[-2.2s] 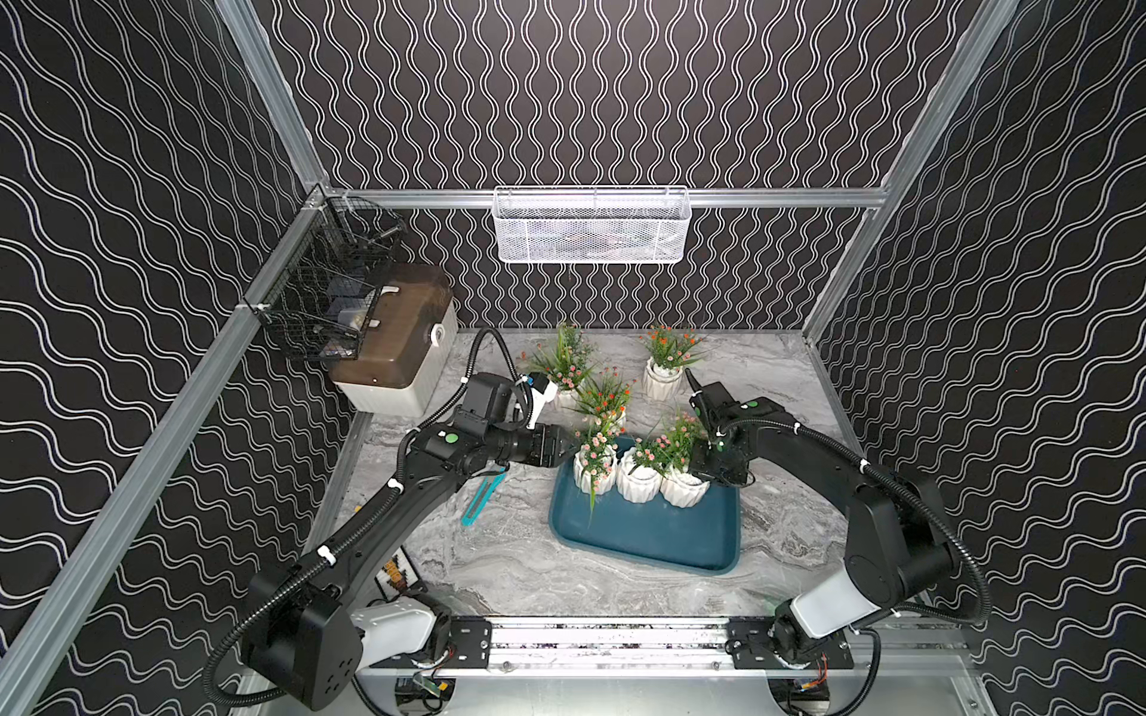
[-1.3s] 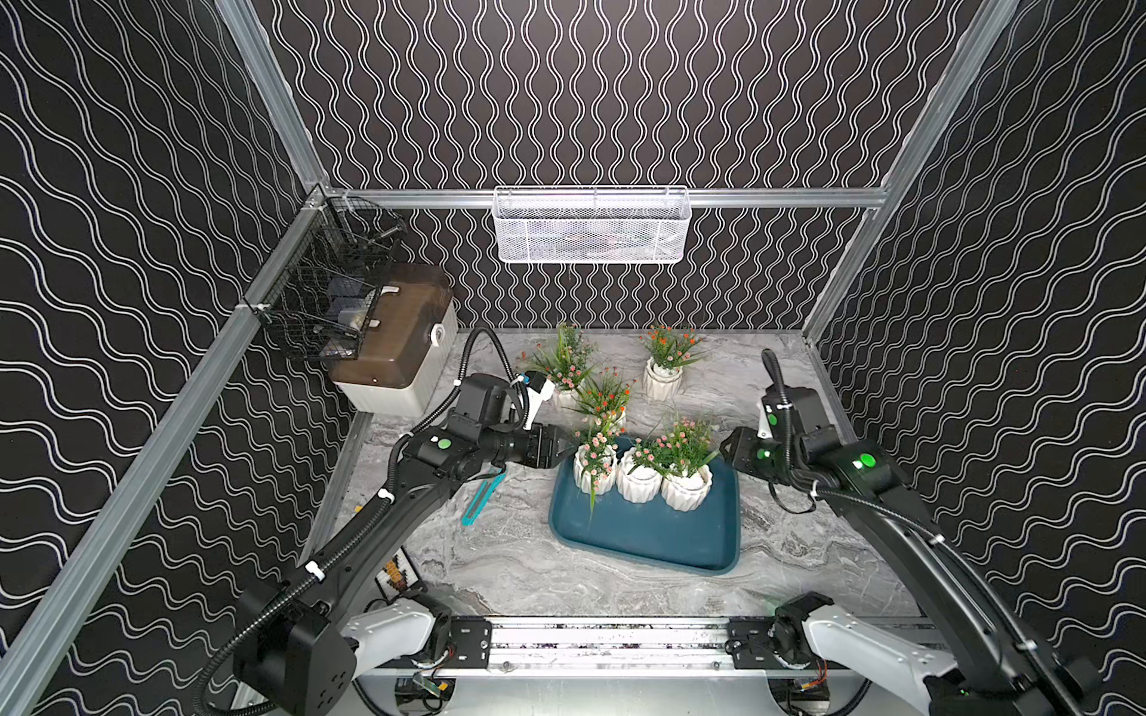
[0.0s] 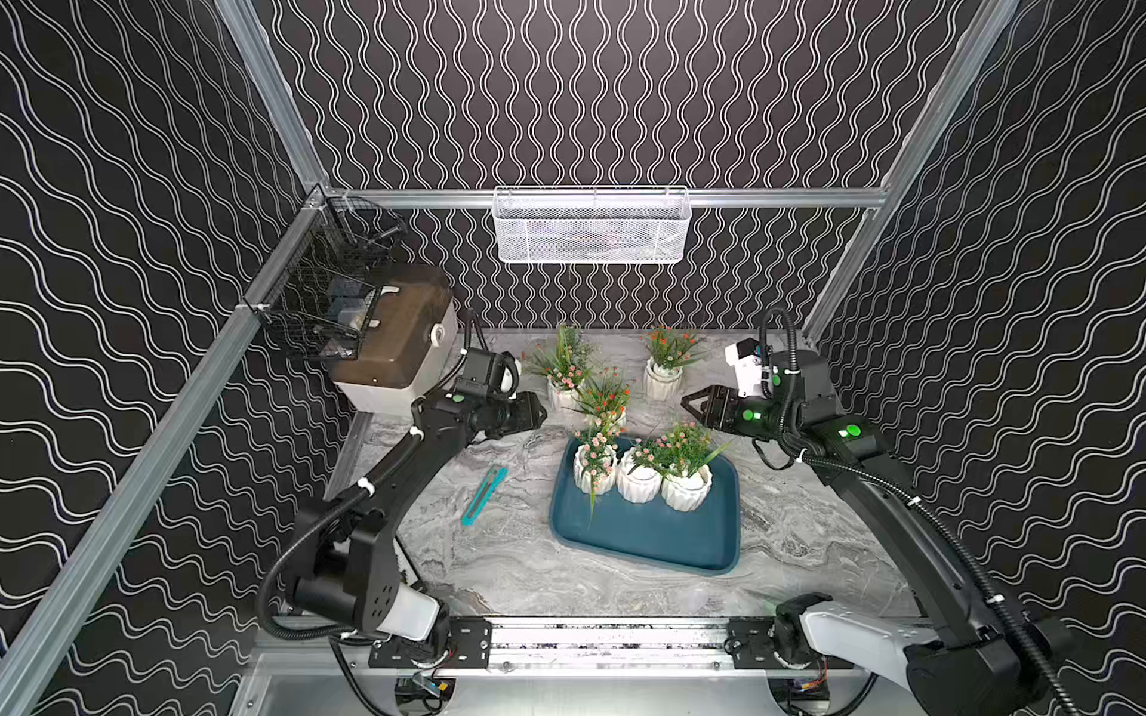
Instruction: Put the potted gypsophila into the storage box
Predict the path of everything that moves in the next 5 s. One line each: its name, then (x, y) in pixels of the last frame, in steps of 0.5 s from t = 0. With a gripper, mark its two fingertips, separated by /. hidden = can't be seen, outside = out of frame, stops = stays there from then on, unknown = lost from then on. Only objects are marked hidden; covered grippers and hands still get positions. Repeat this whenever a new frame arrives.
robot's left gripper: (527, 419)/(546, 415) (535, 402)/(548, 397) (535, 399)/(548, 392) (542, 390)/(554, 382) (545, 380)/(557, 372) (549, 386)/(560, 381) (552, 385)/(561, 382) (553, 383)/(559, 381) (552, 389)/(556, 388) (546, 380)/(549, 379) (535, 372)/(538, 371)

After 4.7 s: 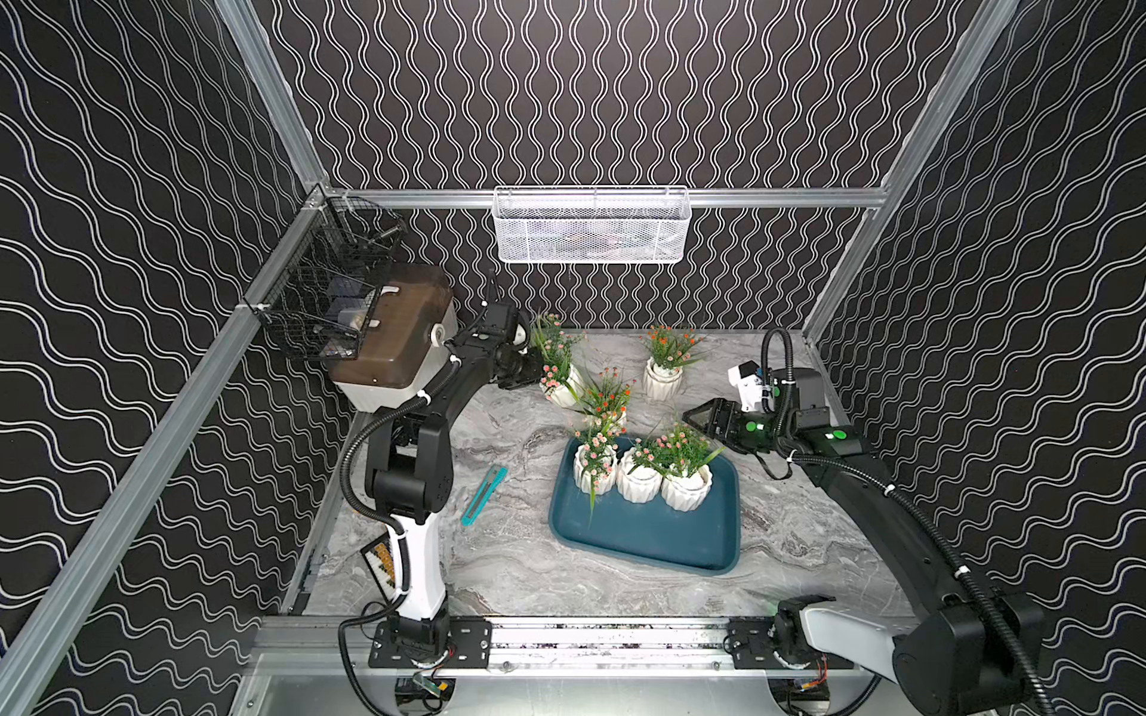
white pot with pink flowers and long leaf: (559, 363) (553, 348) (552, 370) (584, 426) (616, 477) (629, 498) (624, 498) (615, 496) (600, 498) stops
robot's left gripper: (540, 376)/(543, 376) (533, 364)/(536, 363) (526, 375)/(530, 374) (560, 420)/(564, 421) (597, 469)/(600, 471) (617, 491)/(620, 493) (607, 490)/(610, 493) (597, 490)/(601, 492) (584, 488)/(588, 490) (576, 489)/(580, 491) (572, 485)/(580, 490)

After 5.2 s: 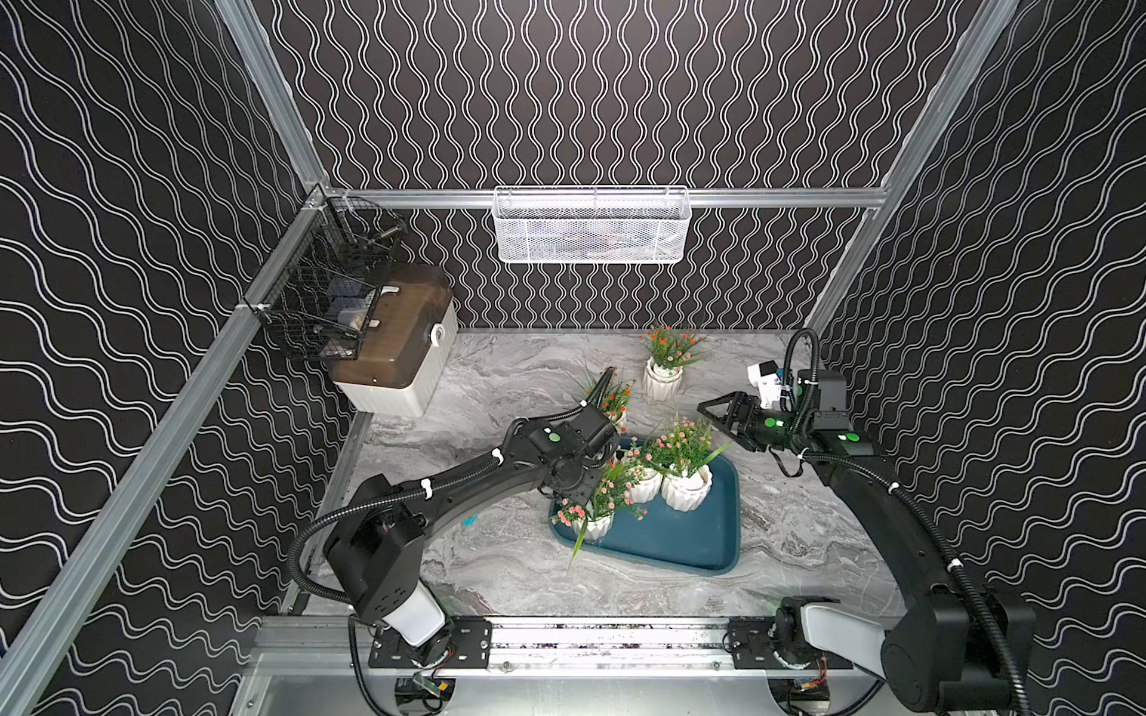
robot's left gripper: (571, 482)/(581, 488) (564, 456)/(576, 463) (550, 399)/(568, 404) (558, 382)/(578, 383) (556, 388)/(575, 388) stops
robot's right gripper: (700, 407)/(714, 421) (700, 407)/(714, 421) (701, 407)/(715, 420) (706, 405)/(721, 418) (711, 388)/(727, 402) (702, 380)/(714, 395) (692, 377)/(698, 389) (681, 373)/(686, 385) (677, 372)/(682, 383) (668, 369)/(672, 378) (670, 370)/(674, 376)

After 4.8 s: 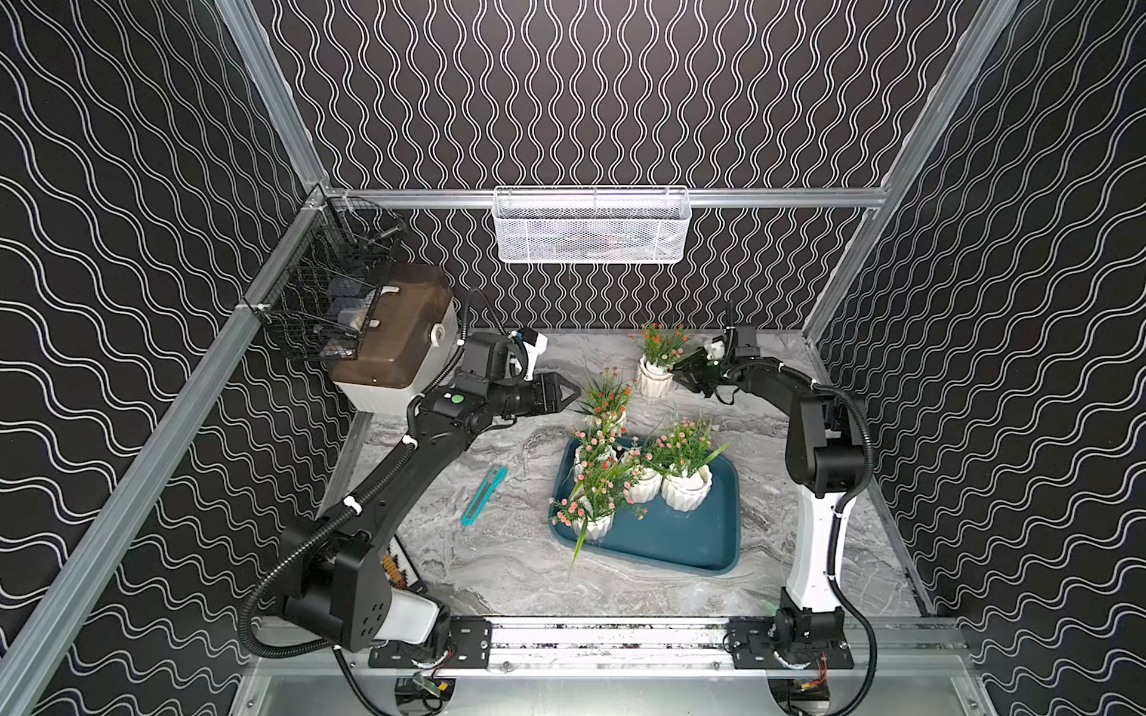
white pot with orange flowers: (659, 362) (663, 363) (668, 361) (674, 354) (682, 355) (693, 361) (708, 377) (718, 392) stops
robot's right gripper: (669, 370)/(673, 377) (675, 373)/(677, 375) (678, 375)/(680, 377) (686, 365)/(688, 367) (696, 361)/(697, 363) (708, 369)/(709, 371) (729, 389)/(731, 391) (733, 405)/(735, 407) stops

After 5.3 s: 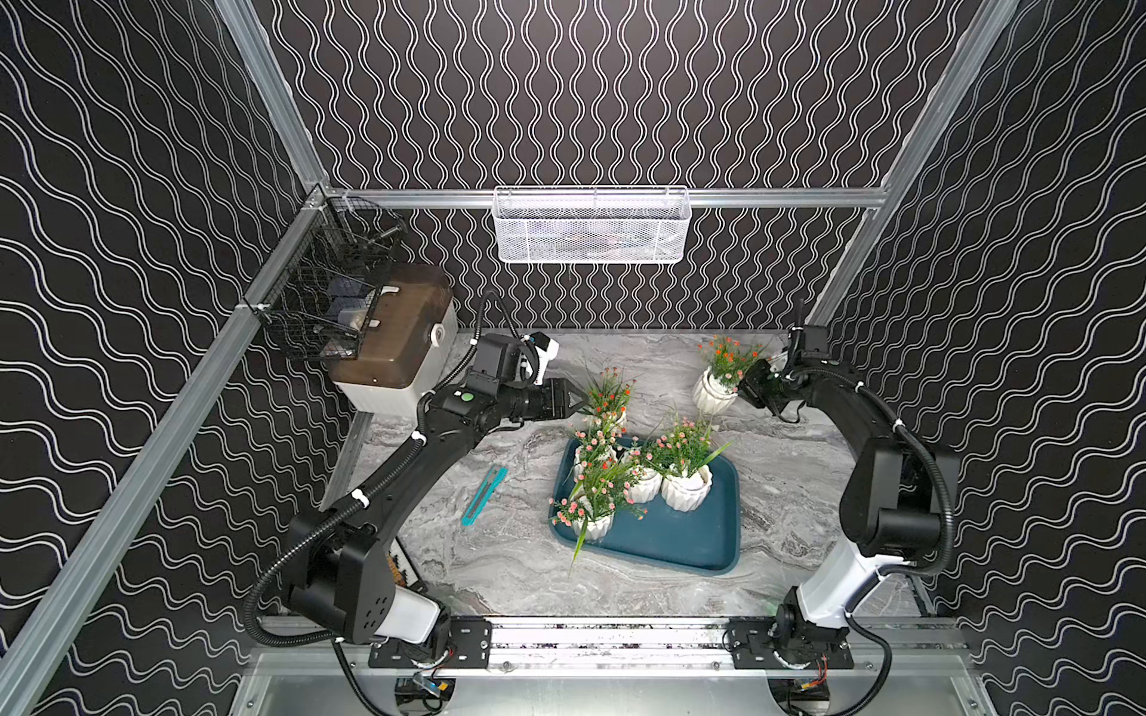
white pot with orange flowers: (722, 376) (731, 354) (726, 363) (718, 394) (709, 431) (700, 467) (685, 483) (668, 493) (658, 499) (652, 500) (647, 502)
robot's left gripper: (570, 402)/(588, 400) (580, 405)/(597, 404) (584, 406)/(602, 406) (599, 408)/(614, 411) stops
robot's right gripper: (735, 389)/(737, 392) (745, 371)/(747, 373) (740, 379)/(743, 381) (737, 407)/(739, 410) (734, 437)/(737, 439) (725, 479)/(728, 480) (707, 495)/(711, 497) (690, 504)/(694, 505) (672, 509)/(675, 510) (665, 511)/(668, 512) (663, 512)/(666, 513)

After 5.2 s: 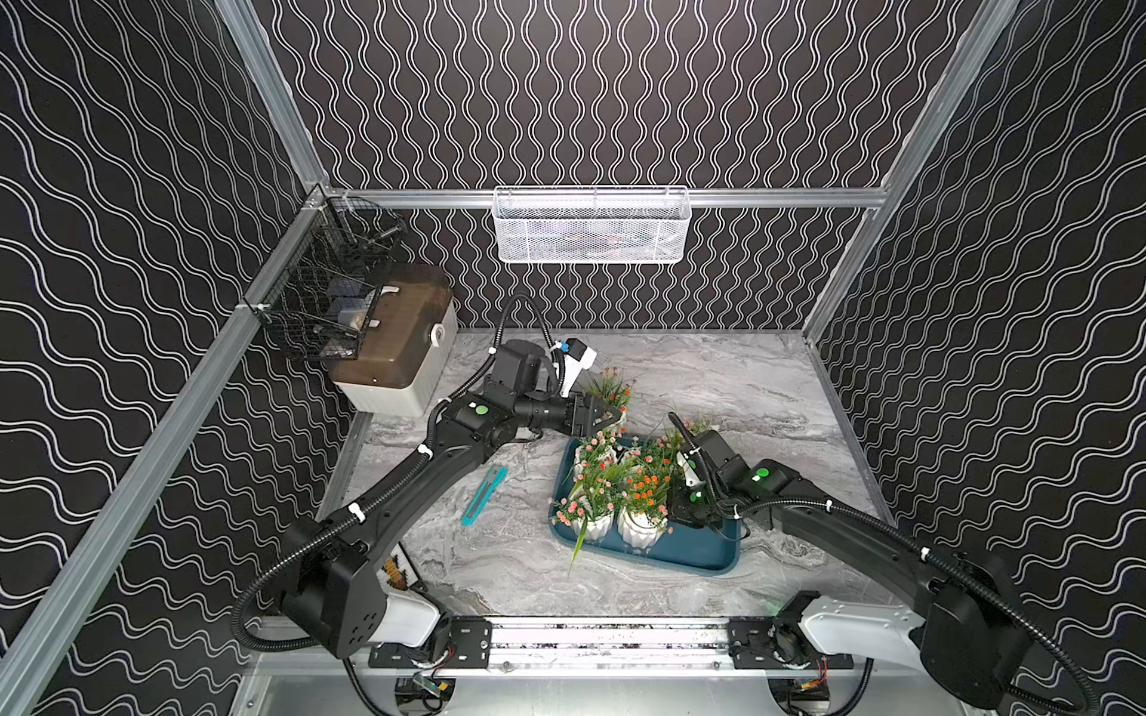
white pot with pink flowers and long leaf: (593, 503) (593, 503) (593, 503) (593, 503) (591, 503) (607, 457) (637, 430) (666, 411) (671, 403) stops
white pot with orange flowers: (645, 503) (645, 506) (645, 507) (645, 507) (645, 505) (653, 470) (678, 452) (701, 441) stops
white pot with red flowers: (603, 406) (603, 406) (603, 406) (603, 406) (603, 406) (625, 376) (631, 367) stops
white pot with pale pink flowers: (596, 462) (596, 462) (596, 462) (596, 462) (598, 460) (628, 417) (669, 397) (704, 387) (714, 381) stops
small white pot with pink flowers: (641, 471) (641, 471) (641, 471) (641, 471) (641, 469) (664, 440) (697, 427) (725, 420) stops
white pot with bushy pink flowers: (686, 465) (686, 465) (686, 465) (687, 465) (689, 465) (708, 450) (737, 447) (762, 447) stops
teal storage tray: (645, 507) (645, 507) (645, 507) (645, 507) (645, 502) (666, 473) (697, 457) (724, 448) stops
robot's right gripper: (662, 513)/(666, 514) (667, 501)/(684, 506) (745, 468)/(765, 481) (730, 473)/(747, 487) (721, 487)/(730, 494) (737, 482)/(740, 484) (768, 486)/(770, 489) (784, 494)/(786, 497) (779, 479)/(786, 498) (815, 439)/(823, 460) (726, 420)/(736, 433)

